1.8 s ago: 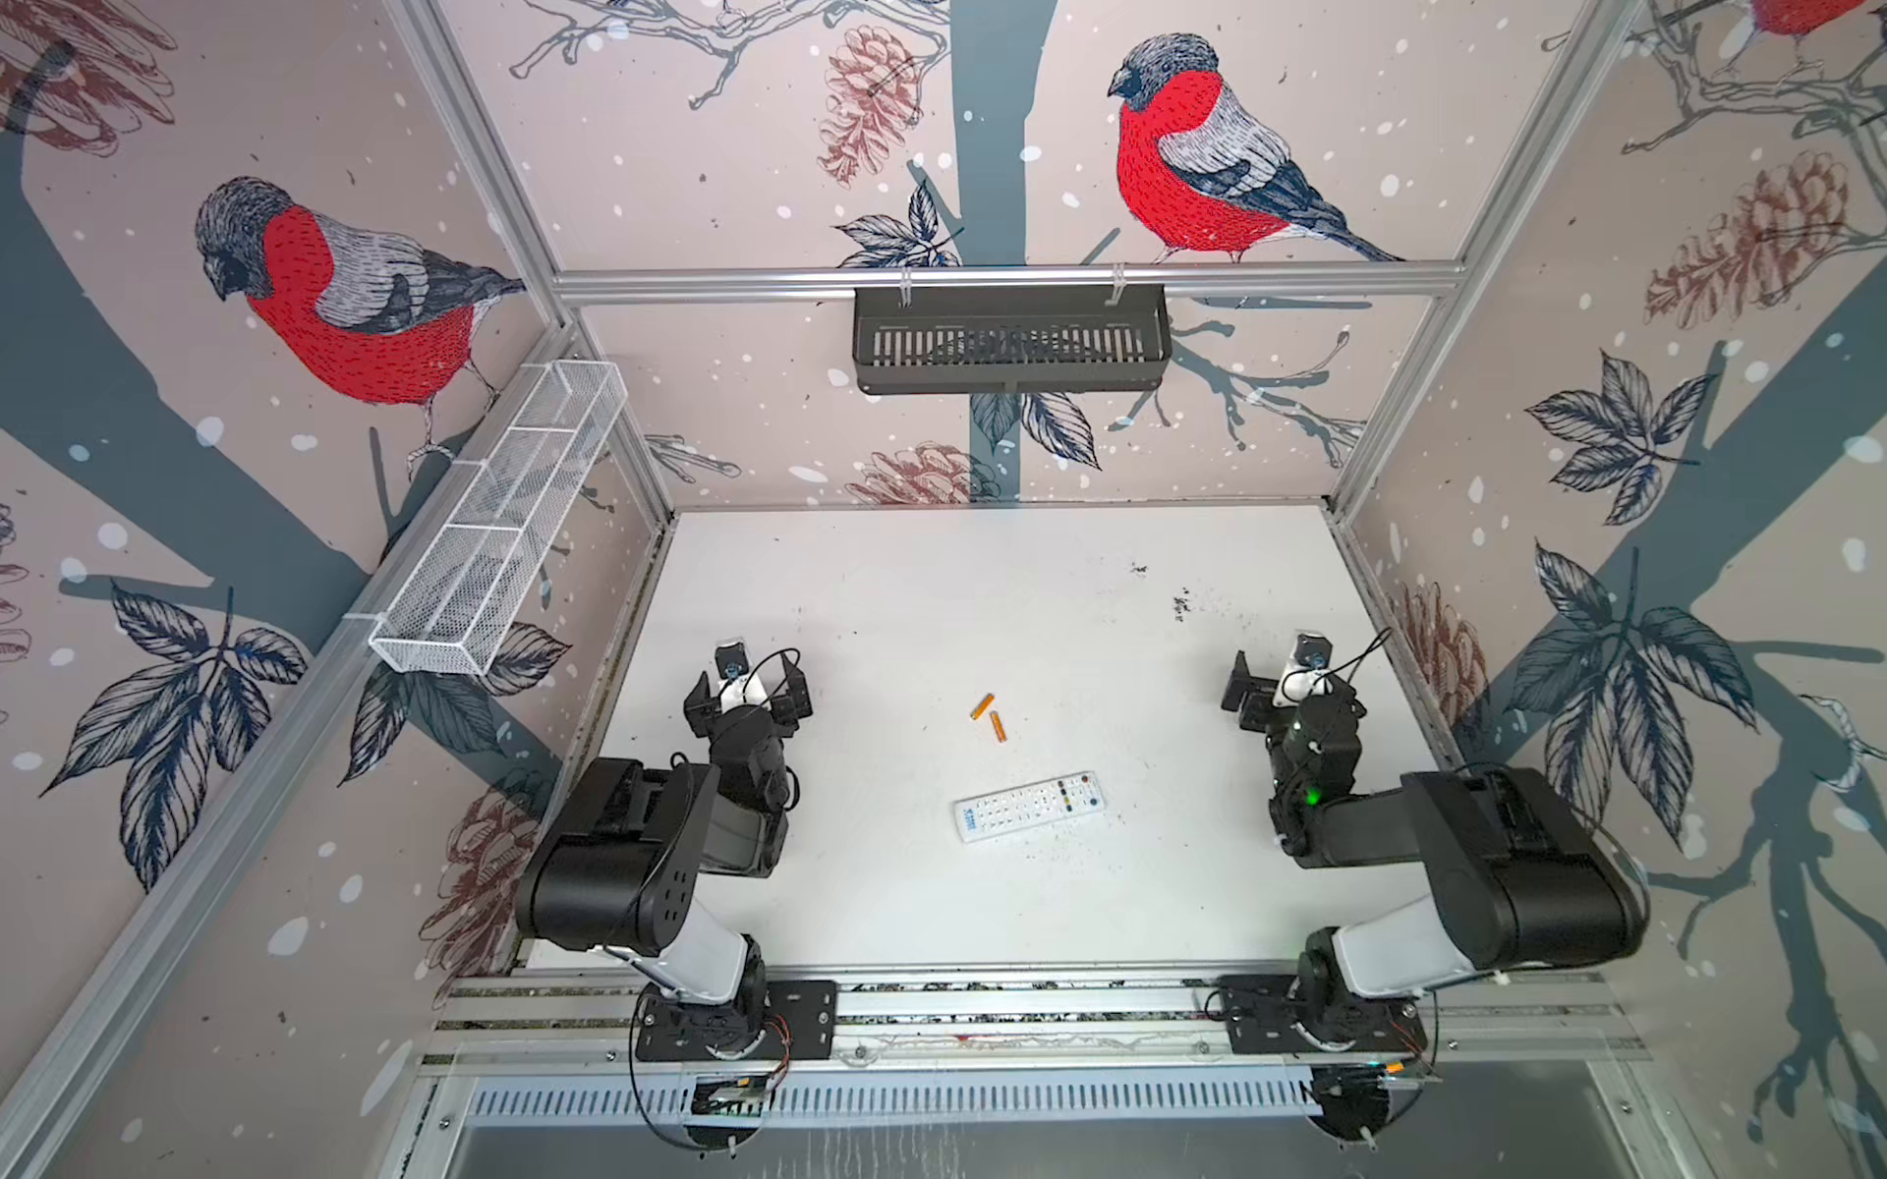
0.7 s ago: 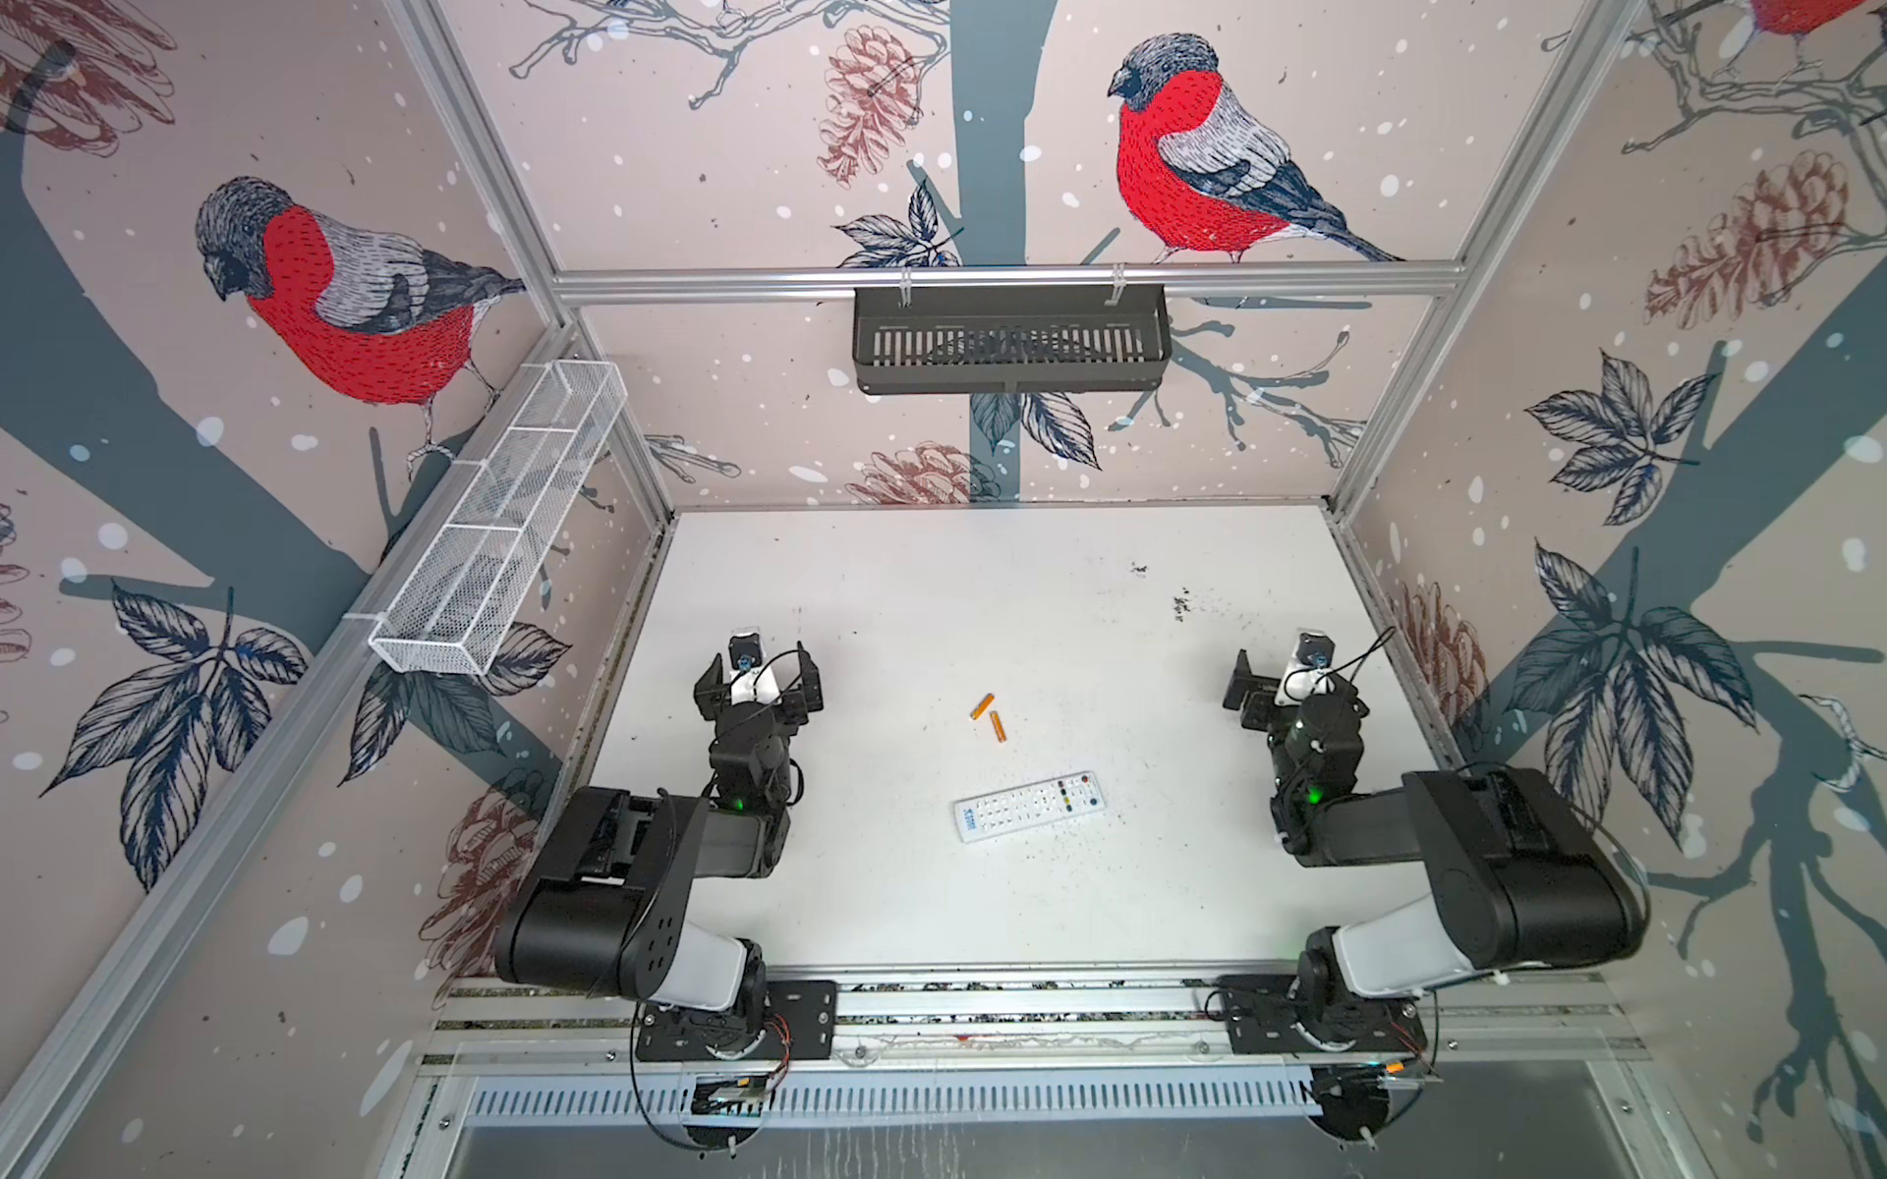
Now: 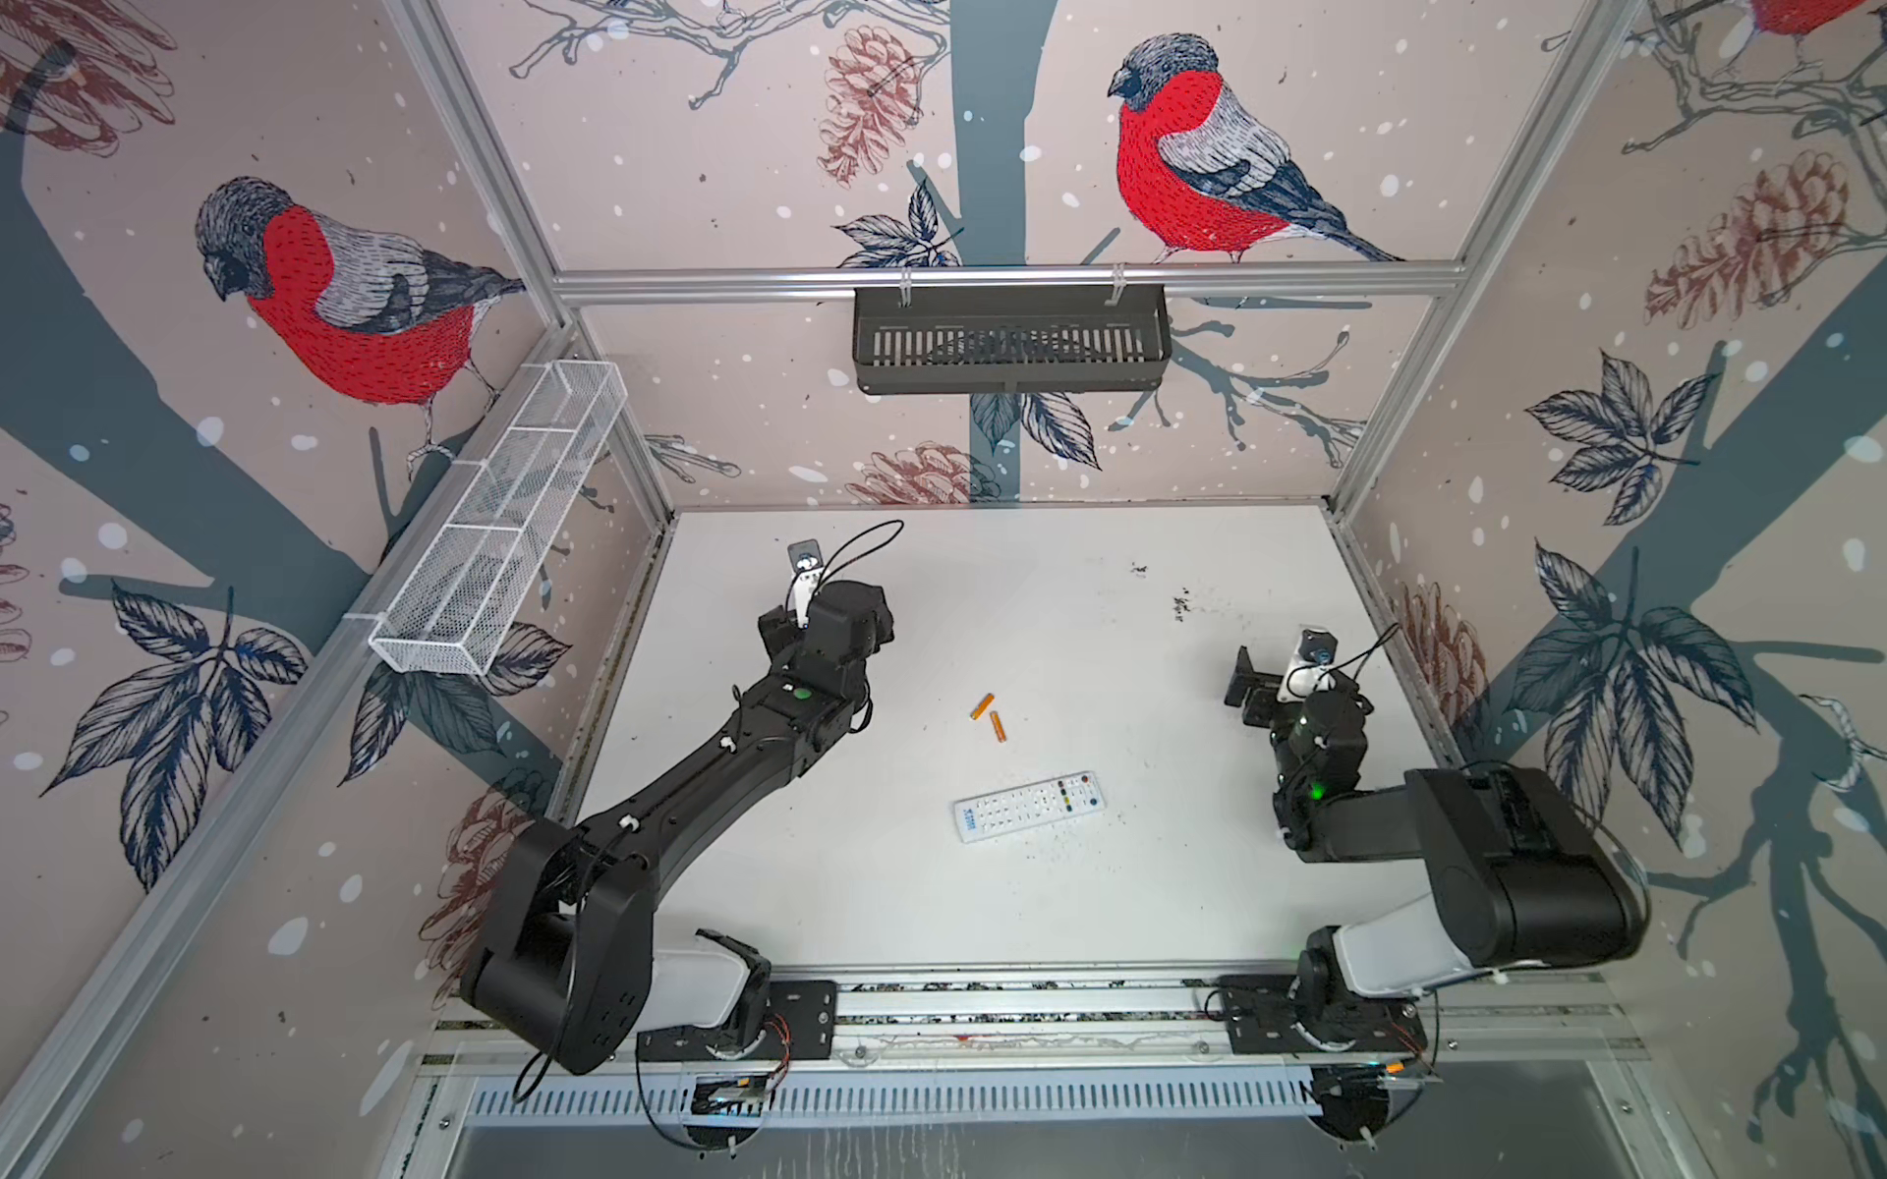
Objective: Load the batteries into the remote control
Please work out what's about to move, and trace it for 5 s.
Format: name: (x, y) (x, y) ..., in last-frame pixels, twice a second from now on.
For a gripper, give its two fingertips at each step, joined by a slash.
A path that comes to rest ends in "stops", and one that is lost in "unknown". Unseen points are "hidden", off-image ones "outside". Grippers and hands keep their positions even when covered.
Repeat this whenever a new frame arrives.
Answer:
white remote control: (1029, 805) (1029, 805) (1029, 805) (1031, 806) (1032, 811) (1031, 815) (1030, 818) (1004, 801) (974, 760) (962, 750) (954, 755)
left gripper: (770, 616)/(870, 595) (926, 687)/(926, 731) (974, 752)/(985, 786) (1004, 791)/(1023, 820) (1017, 797)/(1036, 828) (1039, 782)/(1064, 813) (1063, 765)/(1100, 793) (1021, 750)/(1059, 772) (988, 698)/(1016, 720) (969, 677)/(988, 706) (952, 682)/(968, 715)
right gripper: (1244, 648)/(1330, 657) (1221, 589)/(1291, 595) (1149, 703)/(1180, 736) (1112, 777)/(1125, 819) (1097, 776)/(1114, 816) (1130, 746)/(1146, 788) (1183, 722)/(1192, 769) (1153, 726)/(1173, 778) (1079, 732)/(1076, 791) (1003, 739)/(986, 812) (968, 746)/(951, 820)

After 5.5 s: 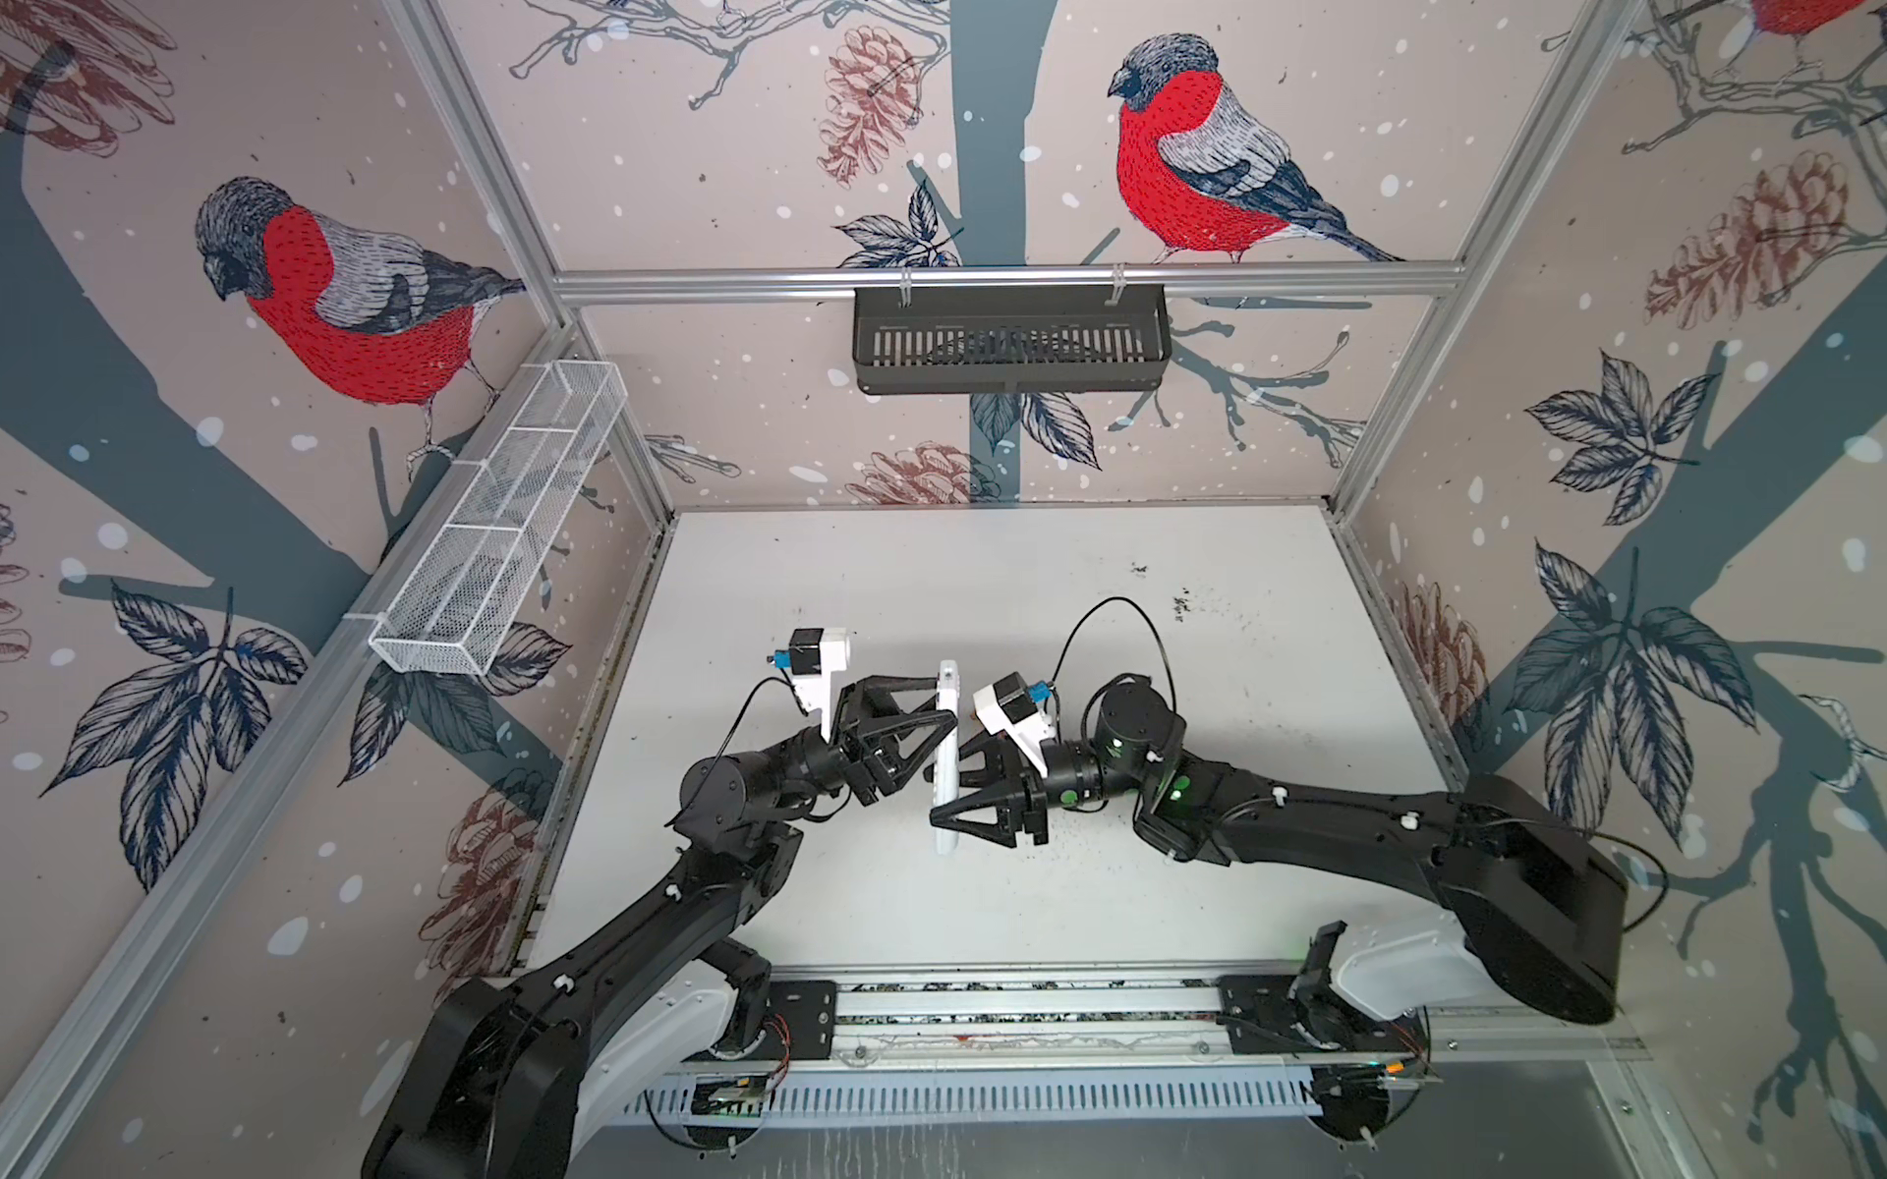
white remote control: (947, 755) (956, 714) (971, 697) (978, 702) (966, 721) (940, 750) (909, 753) (888, 749) (879, 749) stops
white battery cover: hidden hidden hidden (995, 740) (987, 762) (966, 790) (941, 787) (920, 781) (911, 781) stops
left gripper: (940, 684)/(955, 719) (939, 658)/(961, 693) (940, 651)/(974, 675) (943, 664)/(983, 682) (934, 684)/(968, 693) (904, 715)/(929, 713) (868, 734)/(891, 721) (848, 735)/(872, 719) (840, 735)/(864, 721) stops
right gripper: (955, 752)/(929, 816) (964, 727)/(935, 765) (985, 722)/(954, 744) (1004, 731)/(973, 750) (1005, 738)/(977, 750) (994, 740)/(972, 750) (956, 740)/(941, 754) (922, 743)/(910, 759) (913, 743)/(901, 759) (904, 741)/(892, 758) (894, 740)/(882, 756)

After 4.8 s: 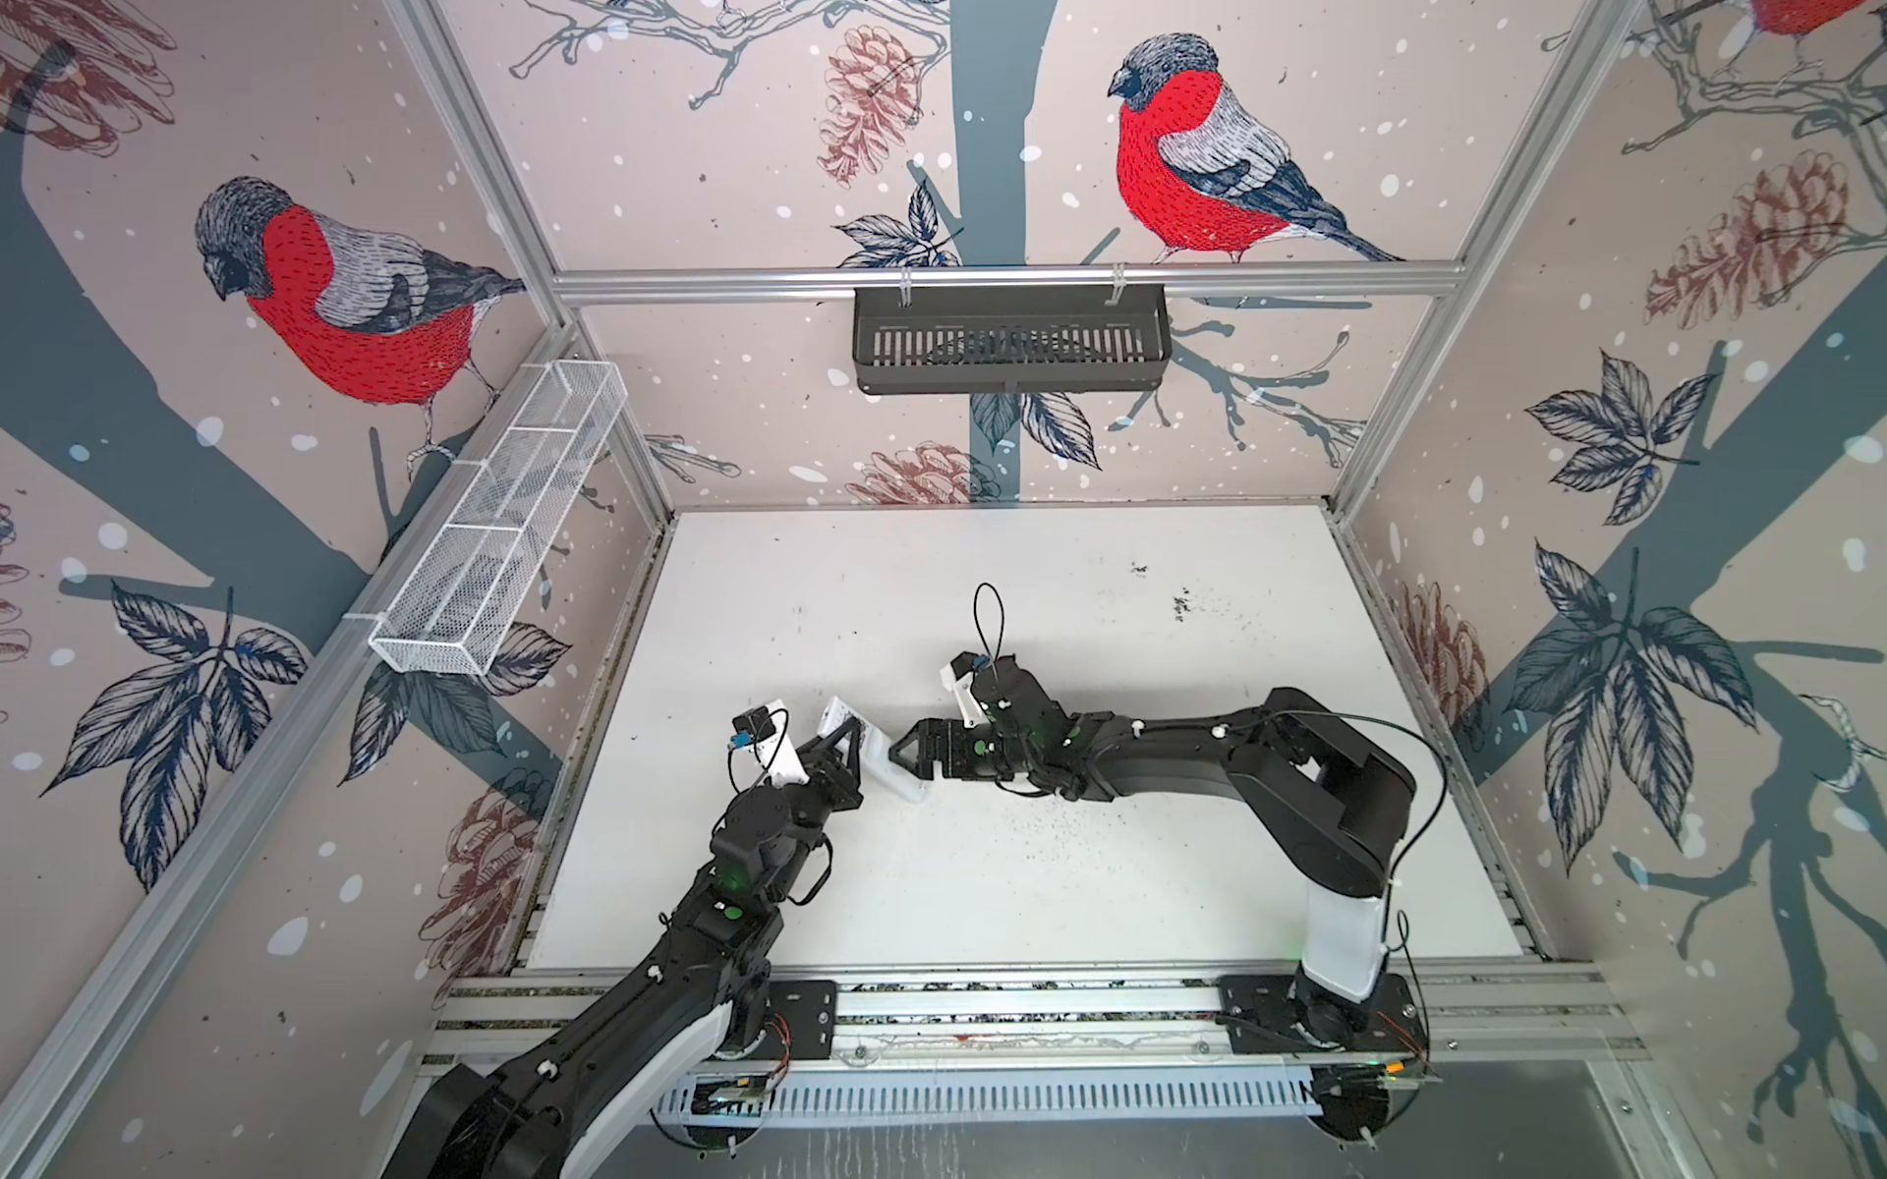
white remote control: (873, 749) (861, 746) (866, 746) (873, 746) (873, 746) (876, 747) (904, 750) (946, 760) (962, 771) (955, 762) (949, 755)
white battery cover: (905, 781) (891, 775) (896, 775) (905, 775) (905, 777) (908, 780) (934, 784) (973, 799) (990, 815) (984, 809) (979, 796)
left gripper: (834, 737)/(858, 722) (826, 734)/(846, 719) (831, 737)/(854, 722) (834, 737)/(858, 722) (834, 737)/(858, 722) (837, 737)/(861, 724) (866, 733)/(892, 724) (908, 730)/(937, 729) (927, 734)/(958, 741) stops
right gripper: (899, 740)/(887, 758) (887, 740)/(876, 755) (899, 737)/(897, 758) (908, 734)/(920, 763) (904, 735)/(918, 766) (918, 741)/(942, 772) (958, 743)/(963, 782) (989, 759)/(968, 803) (998, 785)/(980, 820) (991, 773)/(974, 811) (991, 755)/(985, 811)

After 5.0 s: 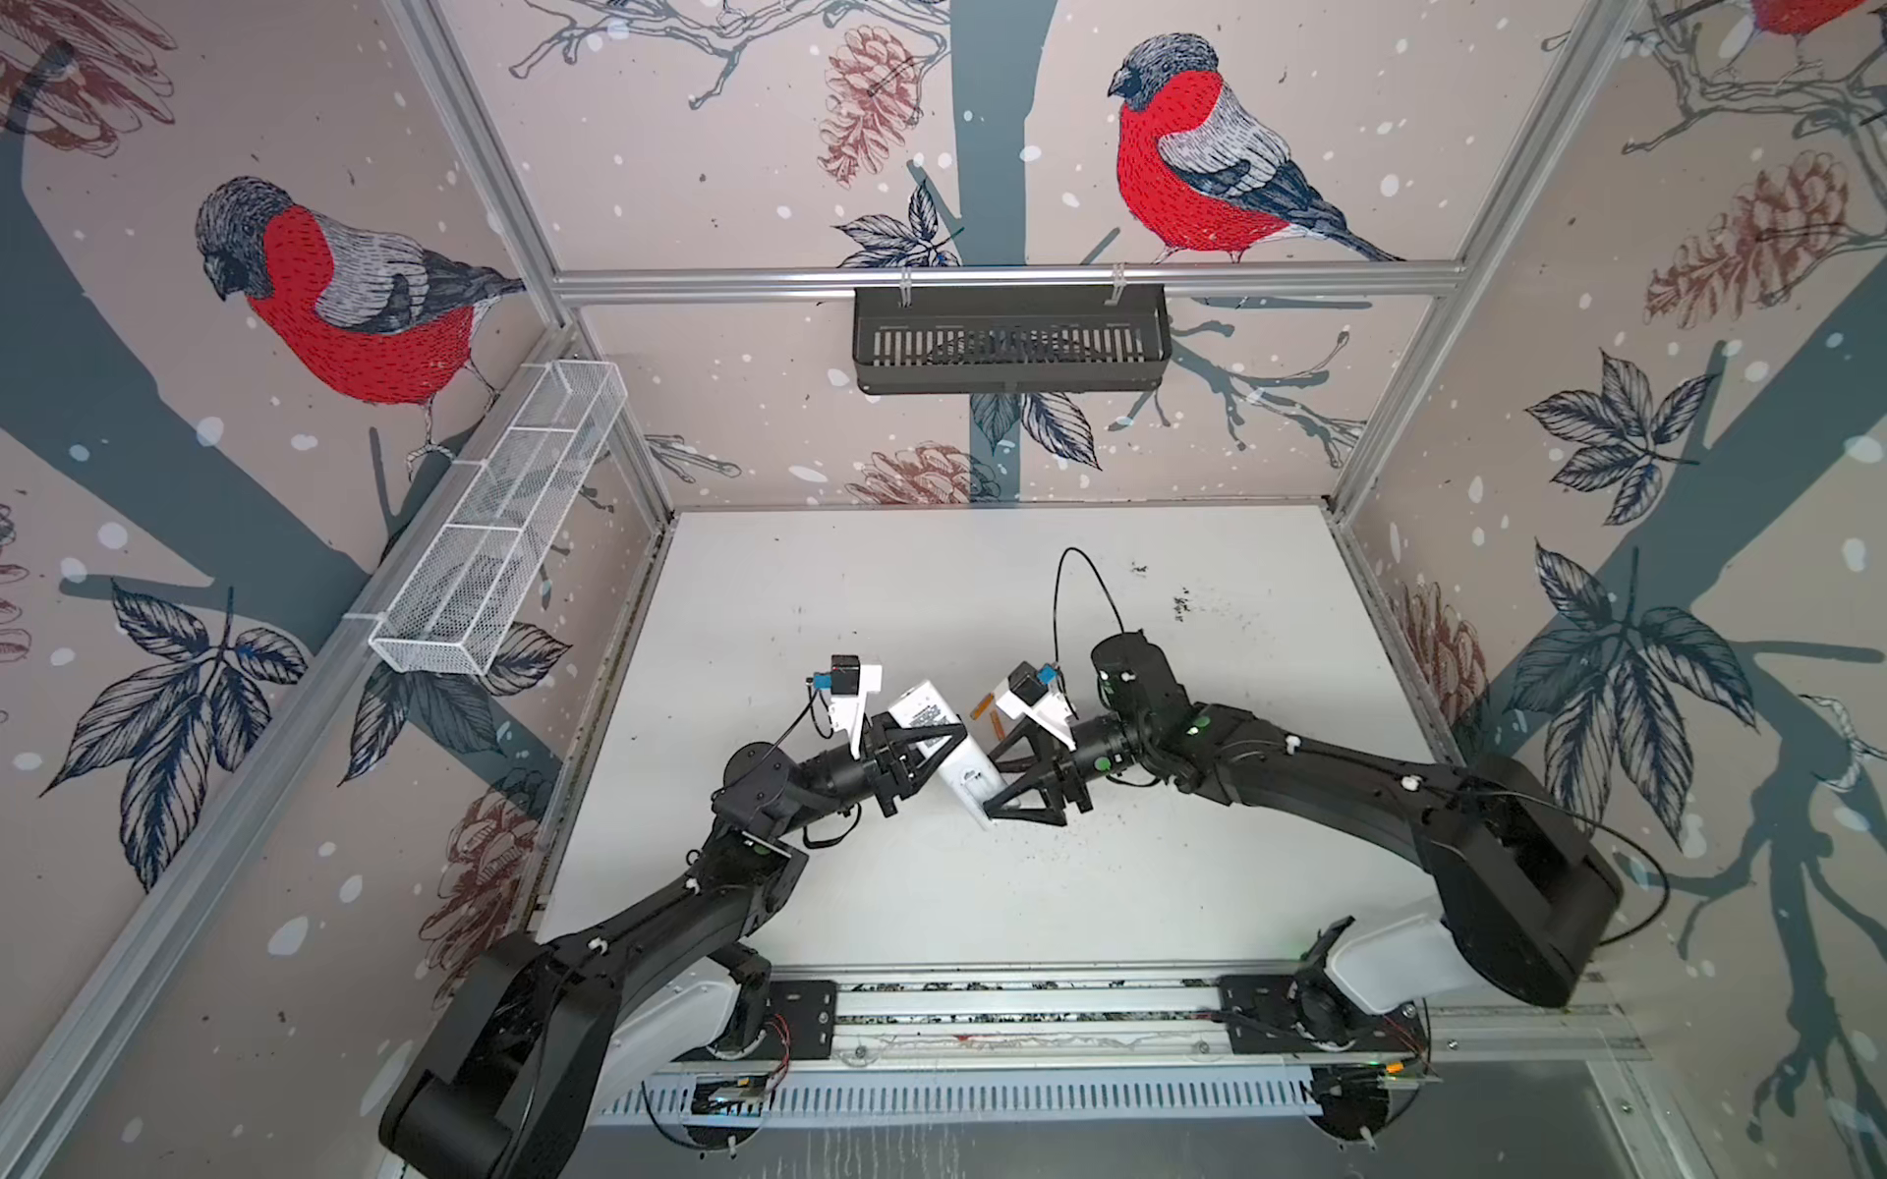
white remote control: (949, 755) (903, 717) (867, 725) (864, 728) (864, 728) (864, 731) (868, 734) (889, 737) (909, 739) stops
orange battery: (997, 725) (997, 725) hidden hidden hidden hidden hidden (994, 743) (987, 753) (976, 768) (964, 772)
white battery cover: (979, 796) (958, 749) (958, 749) (958, 749) (958, 749) (958, 749) (958, 749) (958, 749) (958, 749) (958, 749) hidden
left gripper: (932, 725)/(967, 731) (885, 700)/(912, 690) (846, 707)/(873, 696) (843, 711)/(870, 700) (843, 713)/(870, 702) (846, 716)/(873, 704) (847, 719)/(874, 707) (871, 713)/(899, 706) (889, 707)/(920, 705) stops
right gripper: (991, 755)/(985, 811) (987, 707)/(979, 724) (985, 707)/(1000, 737) (986, 711)/(1000, 743) (982, 713)/(997, 743) (979, 710)/(994, 737) (984, 714)/(997, 735) (975, 721)/(991, 741) (965, 728)/(975, 746) stops

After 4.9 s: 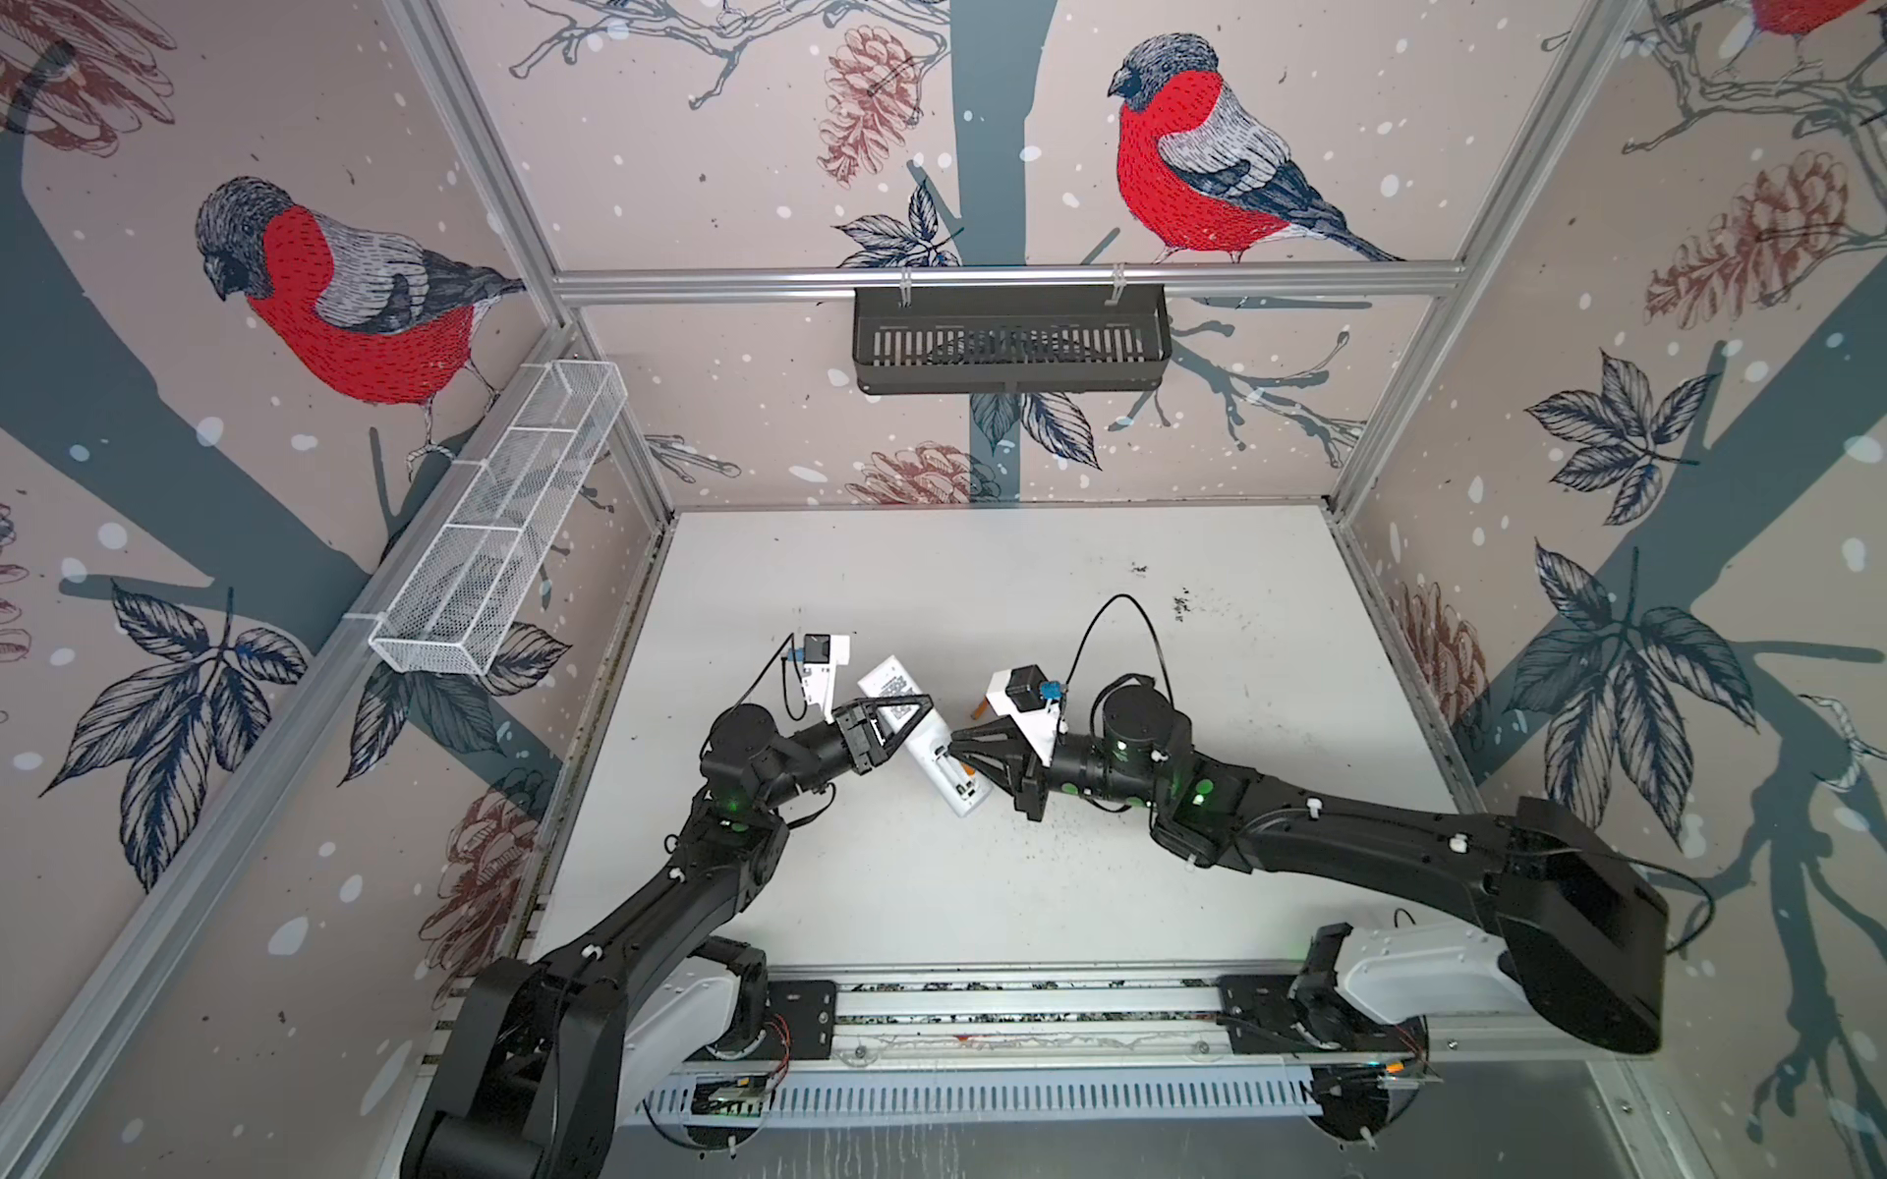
white remote control: (926, 737) (882, 722) (882, 727) (882, 728) (882, 728) (882, 728) (882, 728) (896, 737) stops
orange battery: (964, 772) hidden hidden hidden hidden hidden hidden (1029, 781) (967, 772) (950, 779) (952, 781)
left gripper: (899, 702)/(932, 699) (861, 696)/(887, 693) (861, 698)/(887, 695) (864, 699)/(890, 696) (864, 701)/(890, 698) (864, 702)/(890, 699) (864, 702)/(890, 699) (876, 704)/(902, 704) stops
right gripper: (949, 737)/(949, 755) (1029, 731)/(1053, 766) (1041, 756)/(1060, 793) (1059, 776)/(1077, 814) (1064, 783)/(1079, 819) (1065, 788)/(1080, 823) (1067, 793)/(1085, 828) (1035, 781)/(1038, 799) (976, 775)/(973, 790) (959, 778)/(955, 793) (961, 778)/(955, 793)

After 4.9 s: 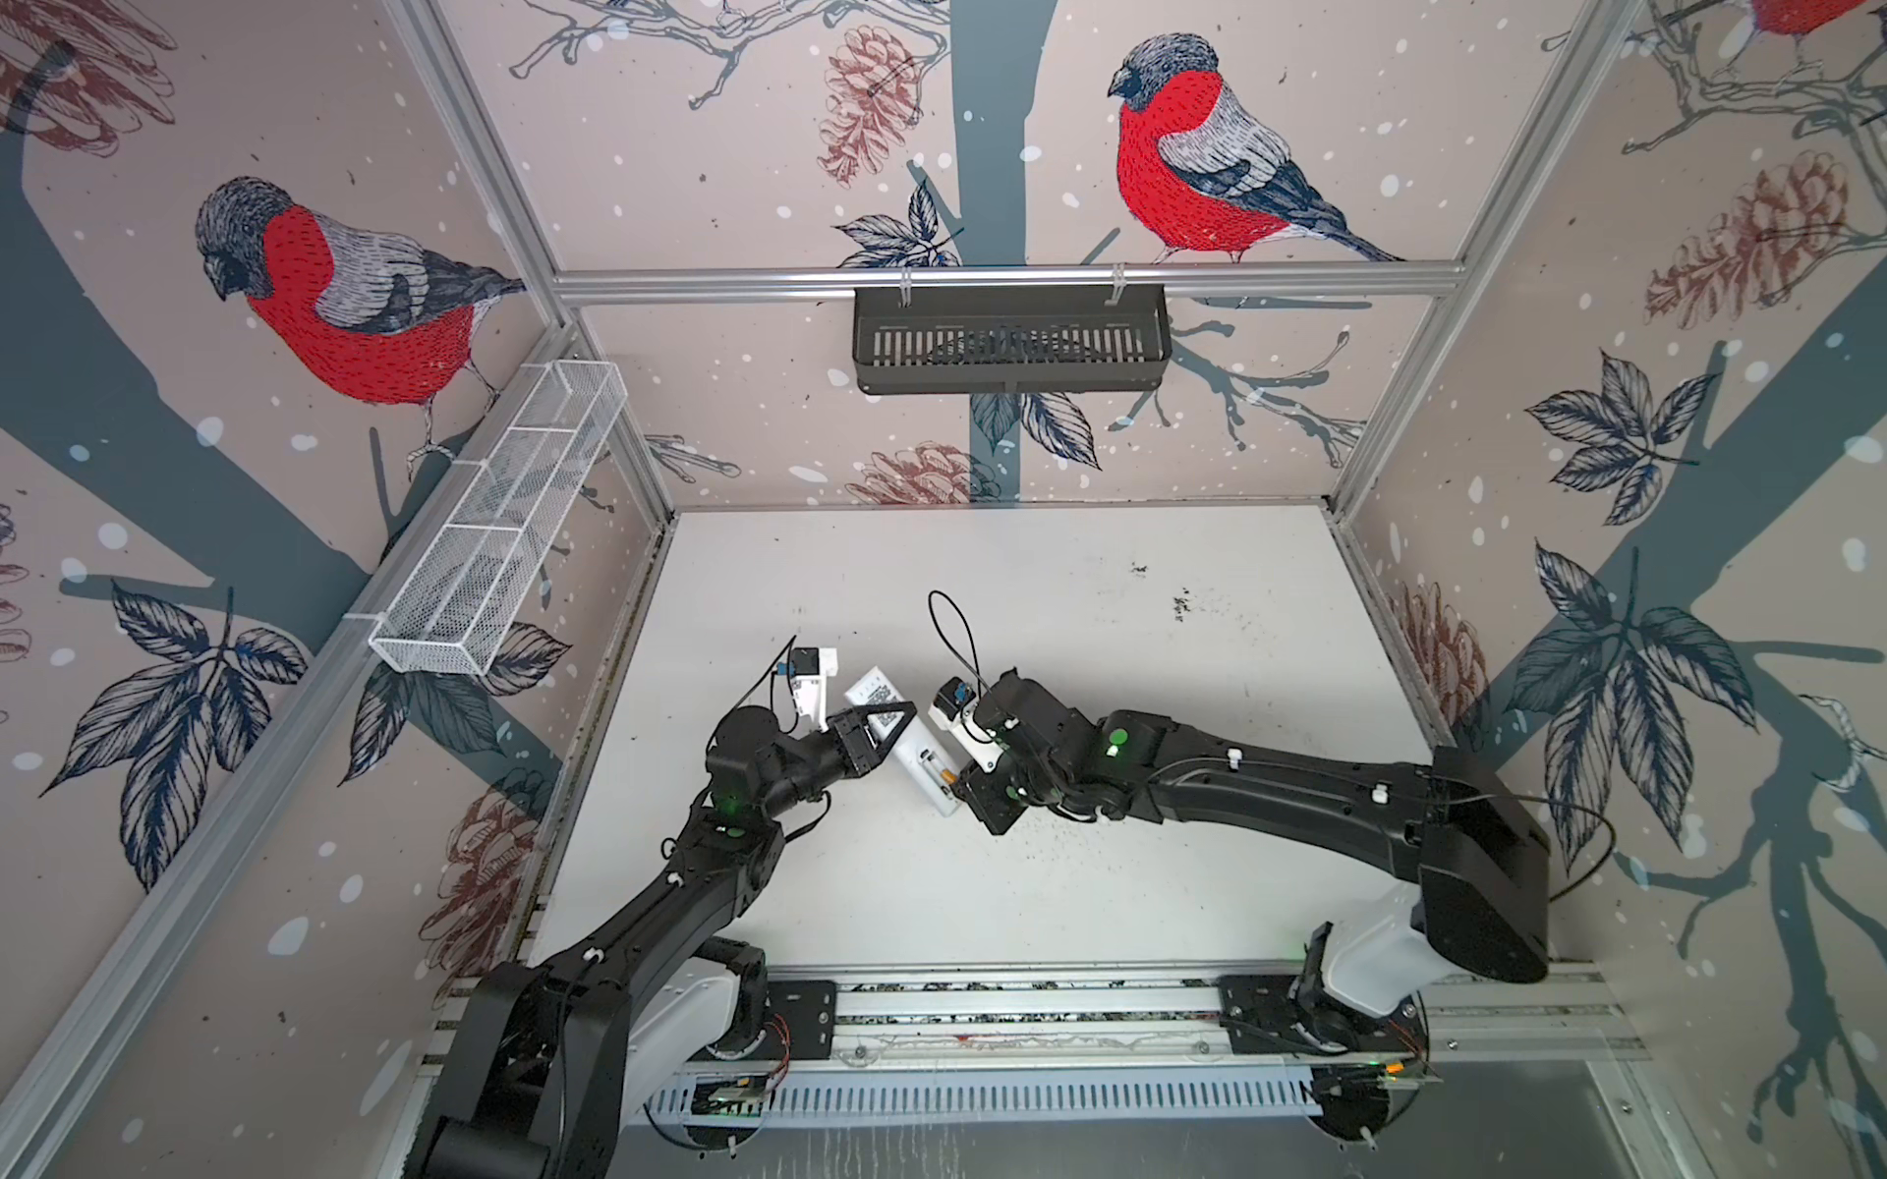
white remote control: (908, 743) (906, 743) (895, 745) (893, 748) (893, 746) (889, 746) (885, 746) (882, 746) (877, 743) stops
orange battery: (952, 781) (950, 778) (937, 776) (930, 773) (929, 772) (926, 772) (923, 772) (916, 768) (909, 762) stops
left gripper: (887, 707)/(917, 707) (882, 705)/(912, 705) (871, 707)/(901, 710) (870, 713)/(899, 715) (867, 711)/(897, 714) (862, 708)/(892, 711) (859, 707)/(888, 710) stops
right gripper: (961, 778)/(955, 793) (959, 776)/(953, 790) (945, 770)/(942, 785) (938, 767)/(933, 781) (940, 766)/(934, 781) (940, 766)/(935, 781) (938, 766)/(932, 781) (931, 764)/(925, 779) (922, 759)/(916, 773) (909, 753)/(903, 768) (902, 749)/(896, 763)

